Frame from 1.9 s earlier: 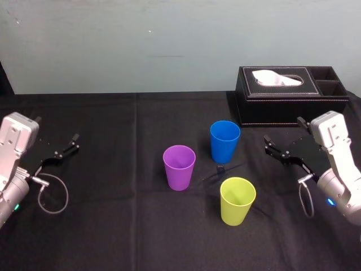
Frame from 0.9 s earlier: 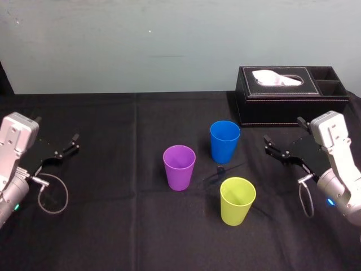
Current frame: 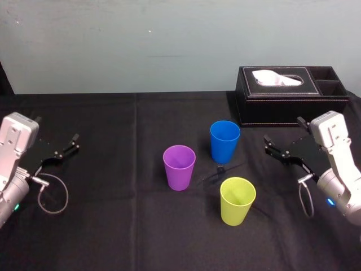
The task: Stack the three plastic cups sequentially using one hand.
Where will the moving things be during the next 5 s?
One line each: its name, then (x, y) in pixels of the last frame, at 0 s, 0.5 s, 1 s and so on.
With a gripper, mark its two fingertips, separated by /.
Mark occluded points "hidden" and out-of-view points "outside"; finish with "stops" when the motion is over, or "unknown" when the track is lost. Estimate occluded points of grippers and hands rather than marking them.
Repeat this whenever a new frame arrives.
robot's right gripper: (264, 134)/(295, 118) (266, 139)/(297, 122) (275, 155)/(304, 136) (269, 184)/(294, 159) (259, 206)/(282, 177) (250, 215)/(271, 187) (244, 220)/(264, 191) (240, 222)/(260, 193) (237, 221)/(257, 193) (234, 219)/(255, 191) (232, 215)/(252, 188)

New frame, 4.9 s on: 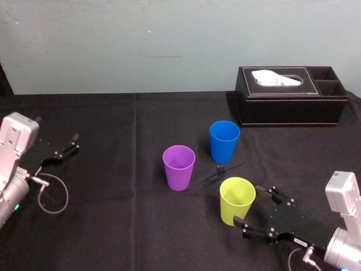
lime green plastic cup: (237, 202) (237, 202) (237, 202) (237, 202) (236, 201) (238, 198) (248, 176) (246, 149) (236, 129) (211, 132) (195, 136)
robot's right gripper: (232, 216)/(253, 188) (229, 212)/(250, 185) (222, 210)/(244, 184) (221, 208)/(242, 183) (223, 205)/(239, 185) (224, 204)/(240, 185) (233, 182)/(251, 164) (242, 141)/(262, 126) (222, 129)/(242, 112) (196, 137)/(216, 118) (180, 139)/(200, 120)

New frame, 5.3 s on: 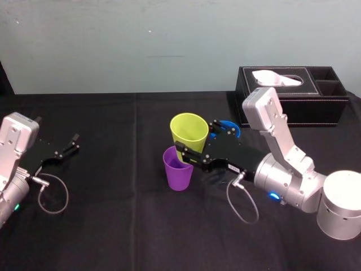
lime green plastic cup: (189, 138) (184, 141) (182, 142) (181, 143) (180, 144) (179, 147) (179, 154) (179, 163) stops
robot's right gripper: (175, 141)/(194, 122) (170, 143)/(189, 125) (168, 145)/(187, 126) (167, 144)/(186, 127) (165, 147)/(184, 129) (166, 149)/(184, 132) (164, 150)/(186, 130) (163, 152)/(188, 129) (178, 142)/(205, 119) (216, 131)/(244, 113) (226, 144)/(253, 128)

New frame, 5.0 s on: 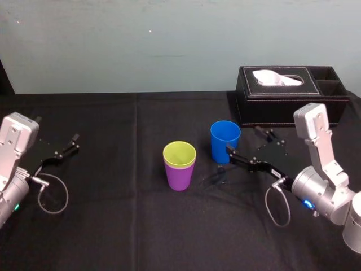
blue plastic cup: (225, 142) (225, 142) (225, 142) (225, 142) (225, 142) (225, 142) (225, 142) (225, 142) (225, 141) (226, 139) (231, 133)
robot's right gripper: (226, 144)/(253, 128) (223, 154)/(249, 139) (219, 154)/(244, 140) (215, 152)/(240, 137) (212, 148)/(237, 133) (209, 144)/(234, 129) (207, 141)/(232, 127) (206, 139)/(231, 125) (209, 137)/(228, 126) (209, 137)/(228, 126) (214, 130)/(234, 118)

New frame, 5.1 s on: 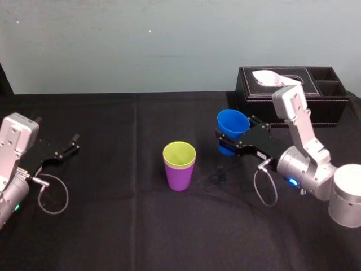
blue plastic cup: (232, 132) (231, 126) (217, 127) (203, 129) (193, 131) (186, 133) (182, 135) (180, 138) (178, 141) (178, 143) (179, 150)
robot's right gripper: (216, 128)/(235, 116) (214, 123)/(234, 108) (201, 122)/(221, 106) (185, 129)/(203, 111) (174, 132)/(192, 113) (168, 133)/(186, 115) (164, 135)/(182, 118) (161, 138)/(179, 120) (161, 141)/(179, 123) (161, 143)/(179, 125) (159, 145)/(181, 123)

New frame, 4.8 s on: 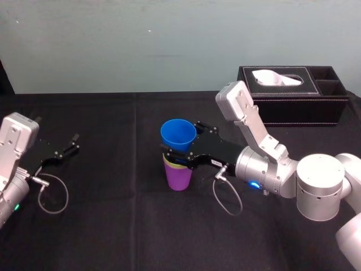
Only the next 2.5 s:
blue plastic cup: (178, 143) (179, 159) stops
robot's right gripper: (161, 143)/(179, 125) (158, 146)/(182, 122) (170, 133)/(196, 111) (209, 121)/(237, 102) (227, 131)/(254, 114) (230, 137)/(257, 120)

